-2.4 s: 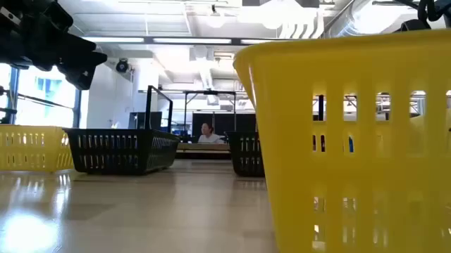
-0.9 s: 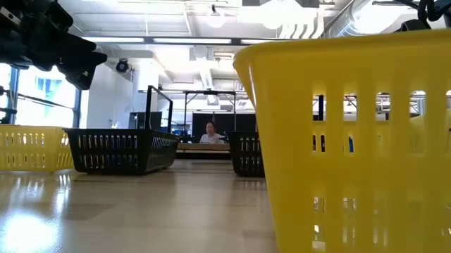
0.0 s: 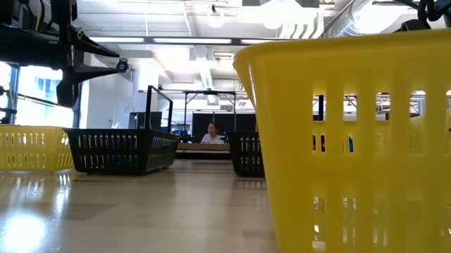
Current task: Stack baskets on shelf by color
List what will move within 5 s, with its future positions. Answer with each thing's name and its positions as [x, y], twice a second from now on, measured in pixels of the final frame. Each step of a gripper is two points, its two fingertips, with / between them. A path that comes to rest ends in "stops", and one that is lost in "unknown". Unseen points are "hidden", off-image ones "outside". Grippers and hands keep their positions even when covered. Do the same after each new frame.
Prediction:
yellow plastic basket: [34, 148] [34, 148] [34, 148] [34, 148] [34, 148] [34, 148] [34, 148] [36, 144] [64, 102] [137, 53] [184, 70]
robot's left gripper: [120, 70]/[121, 58] [119, 38]/[118, 25] [107, 48]/[113, 36] [79, 79]/[88, 71] [52, 89]/[52, 80] [29, 109]/[13, 103] [19, 130]/[2, 126] [3, 142]/[1, 142] [39, 87]/[38, 87] [133, 27]/[133, 27] [187, 63]/[187, 63]
robot's right gripper: [348, 88]/[347, 94] [348, 88]/[347, 94] [348, 88]/[348, 94] [348, 89]/[347, 94] [347, 88]/[348, 94] [347, 88]/[348, 94] [347, 87]/[348, 94] [347, 87]/[348, 94] [347, 87]/[348, 94] [346, 88]/[347, 95] [345, 64]/[345, 73]

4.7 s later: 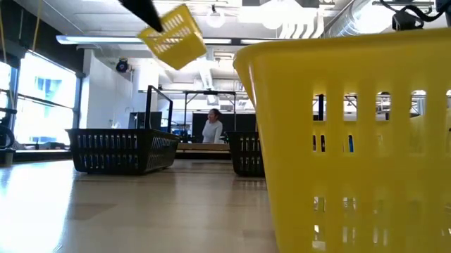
yellow plastic basket: [174, 38] [191, 91] [187, 125] [184, 130] stops
black plastic basket: [269, 154] [269, 154] [269, 154] [269, 154] [269, 154] [269, 154] [270, 153] [274, 139] [280, 98] hidden hidden
robot's left gripper: [164, 34]/[164, 34] [185, 89]/[185, 89] [179, 119]/[179, 119] [173, 119]/[172, 120] [178, 95]/[176, 95] [170, 52]/[168, 51] [161, 29]/[159, 26] [141, 23]/[136, 18] [131, 15]/[125, 9] [127, 12]/[121, 4] [127, 12]/[122, 3]
robot's right gripper: [345, 81]/[346, 89] [344, 53]/[344, 61] [329, 48]/[330, 55] [307, 59]/[307, 67] [280, 68]/[277, 75] [277, 128]/[274, 132] [286, 161]/[283, 162] [291, 147]/[291, 147] [293, 75]/[293, 75] [294, 84]/[294, 84] [292, 122]/[292, 122]

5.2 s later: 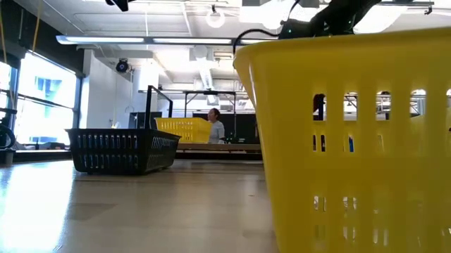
blue plastic basket: hidden hidden hidden hidden hidden hidden hidden [6, 74] [104, 35] [189, 58] [208, 66]
robot's left gripper: [124, 10]/[121, 1] [115, 8]/outside [76, 14]/[78, 3] outside outside outside outside outside [83, 40]/[84, 40] [156, 70]/[156, 70] [175, 70]/[175, 70]
robot's right gripper: [294, 132]/[294, 132] [293, 137]/[293, 136] [296, 122]/[294, 121] [290, 102]/[289, 102] [284, 82]/[284, 83] [289, 77]/[288, 80] [292, 76]/[290, 79] [289, 55]/[284, 61] [277, 18]/[268, 24] [248, 1]/[239, 6] [227, 62]/[222, 62]

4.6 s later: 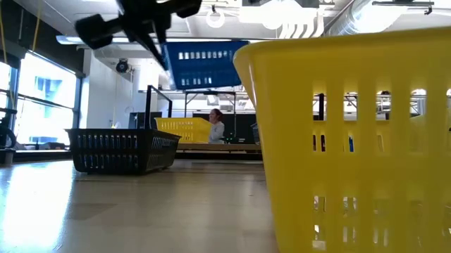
blue plastic basket: [205, 65] [209, 66] [213, 68] [228, 81] [233, 90] [232, 100] [232, 111] [234, 120] [236, 128] stops
robot's left gripper: [168, 69]/[169, 69] [176, 69]/[176, 69] [180, 68]/[183, 66] [177, 73]/[185, 67] [175, 44]/[181, 37] [163, 11]/[167, 1] [163, 12]/[166, 3] [165, 19]/[169, 11] [167, 26]/[171, 19] [167, 25]/[171, 17] [159, 19]/[160, 10]
robot's right gripper: [242, 10]/[234, 14] [225, 72]/[221, 72] [226, 82]/[226, 82] [244, 88]/[244, 88] [240, 84]/[240, 84] [237, 99]/[237, 99] [236, 121]/[236, 121] [236, 128]/[236, 128] [239, 130]/[239, 130] [242, 109]/[242, 110] [283, 75]/[283, 80]

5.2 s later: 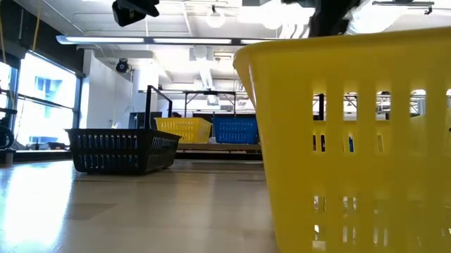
yellow plastic basket: [363, 148] [363, 148] [363, 148] [363, 148] [363, 148] [360, 148] [350, 148] stops
black plastic basket: hidden hidden hidden hidden hidden hidden [378, 51] [297, 60] hidden hidden hidden
robot's left gripper: [157, 16]/[158, 7] [156, 14]/[156, 5] [156, 16]/[156, 5] [157, 17]/[156, 5] [157, 17]/[156, 5] [155, 18]/[153, 8] [124, 46]/[123, 41] stops
robot's right gripper: [316, 58]/[315, 66] outside outside outside outside outside [415, 29]/[415, 29] [299, 61]/[299, 61] [279, 82]/[279, 82] [283, 112]/[283, 112] [284, 114]/[284, 114]

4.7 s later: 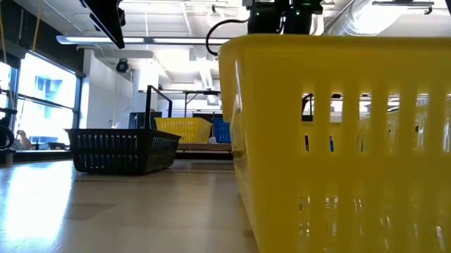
blue plastic basket: hidden hidden hidden hidden hidden hidden hidden hidden [113, 104] [137, 69] [157, 41]
robot's left gripper: [123, 48]/[121, 43] [123, 48]/[121, 43] [111, 53]/[111, 48] [84, 87]/[78, 86] [89, 114]/[83, 117] [97, 128]/[90, 130] [96, 140]/[91, 143] [87, 134]/[87, 134] [89, 85]/[89, 85] [111, 36]/[111, 36] [154, 33]/[154, 33]
robot's right gripper: [284, 113]/[284, 113] [285, 115]/[285, 115] [287, 114]/[285, 113] [281, 100]/[281, 99] [278, 97]/[278, 96] [278, 97]/[278, 96] [279, 97]/[279, 96] [280, 96]/[280, 96] [277, 94]/[279, 94] [280, 91]/[285, 91] [275, 88]/[281, 89]

